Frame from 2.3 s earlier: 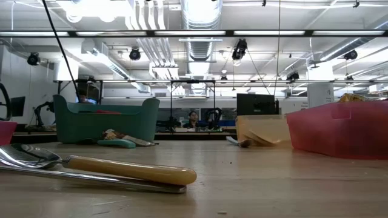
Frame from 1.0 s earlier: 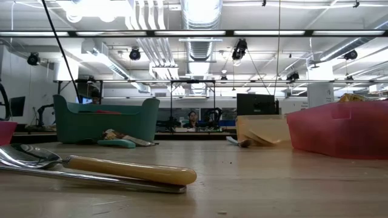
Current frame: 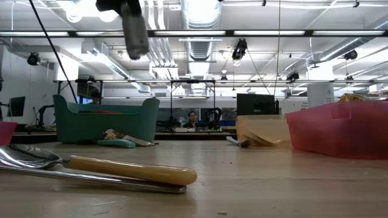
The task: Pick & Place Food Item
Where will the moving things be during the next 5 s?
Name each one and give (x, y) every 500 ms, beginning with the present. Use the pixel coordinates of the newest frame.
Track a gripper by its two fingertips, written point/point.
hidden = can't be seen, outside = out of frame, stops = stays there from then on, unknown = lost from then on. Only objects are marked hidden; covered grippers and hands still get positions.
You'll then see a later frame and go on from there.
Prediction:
spice jar with white lid: (135, 31) (123, 65) (111, 94) (105, 103) (98, 113) (95, 118) (95, 119) stops
robot's left gripper: (133, 25)/(139, 16) (126, 67)/(133, 65) (111, 86)/(120, 86) (96, 104)/(107, 105) (89, 111)/(100, 112) (93, 114)/(105, 114) (89, 116)/(102, 116) (82, 117)/(106, 116) (81, 104)/(103, 101) (65, 85)/(80, 73) (33, 42)/outside

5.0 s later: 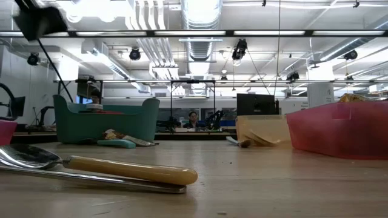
robot's left gripper: (33, 42)/outside outside outside outside outside outside outside outside outside outside outside

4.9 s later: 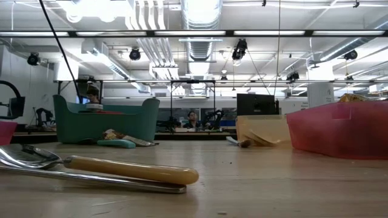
dark green herb jar: hidden (78, 0) (118, 15) (123, 54) (123, 68) (123, 82) (122, 96) (117, 107) (112, 118) stops
robot's left gripper: outside outside (115, 5)/outside (120, 46)/(125, 42) (123, 71)/(128, 70) (117, 79)/(125, 77) (120, 87)/(127, 86) (115, 103)/(123, 102) (110, 111)/(119, 110) stops

